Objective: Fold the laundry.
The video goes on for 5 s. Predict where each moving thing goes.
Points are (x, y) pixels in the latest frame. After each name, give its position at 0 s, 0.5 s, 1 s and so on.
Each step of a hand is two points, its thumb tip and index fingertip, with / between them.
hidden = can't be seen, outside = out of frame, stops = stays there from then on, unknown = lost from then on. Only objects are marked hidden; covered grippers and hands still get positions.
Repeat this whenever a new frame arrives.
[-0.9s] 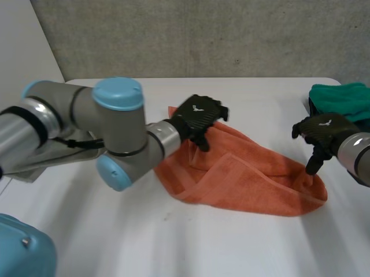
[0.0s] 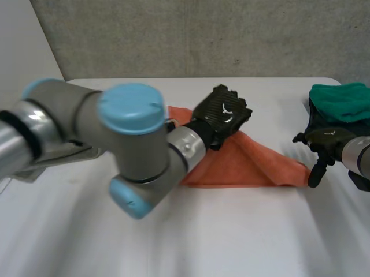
orange towel: (228, 156) (201, 153) (173, 141) (180, 119) (195, 125) (204, 127) (212, 129) (213, 135) (212, 140) (209, 137) (211, 142)
left robot hand: (223, 142)/(238, 129) (151, 126)/(165, 114) (134, 91)/(142, 77) (144, 42)/(150, 27) (88, 67)/(88, 55) (95, 97)/(95, 85) (101, 126)/(101, 116) (92, 134)/(94, 124) (83, 136)/(86, 125) (85, 137)/(88, 126) (83, 130)/(88, 119)
right robot hand: (312, 185)/(294, 141) (277, 201)/(235, 162) (270, 182)/(253, 142) (261, 183)/(262, 147) (318, 115)/(314, 102) (306, 137)/(301, 124) (294, 159)/(289, 146) (301, 179)/(293, 158) (311, 189)/(300, 162) (311, 166)/(304, 149) (330, 144)/(323, 130)

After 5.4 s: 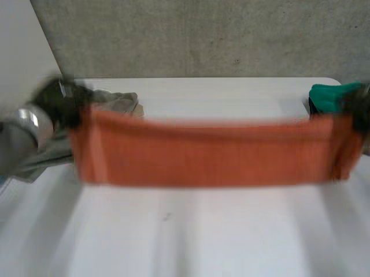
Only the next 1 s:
orange towel: (214, 151) (209, 149) (205, 148)
left robot hand: (79, 120)/(86, 109) (80, 148)/(85, 137) (80, 170)/(85, 159)
right robot hand: (356, 127)/(347, 112) (345, 159)/(334, 145) (336, 185)/(323, 171)

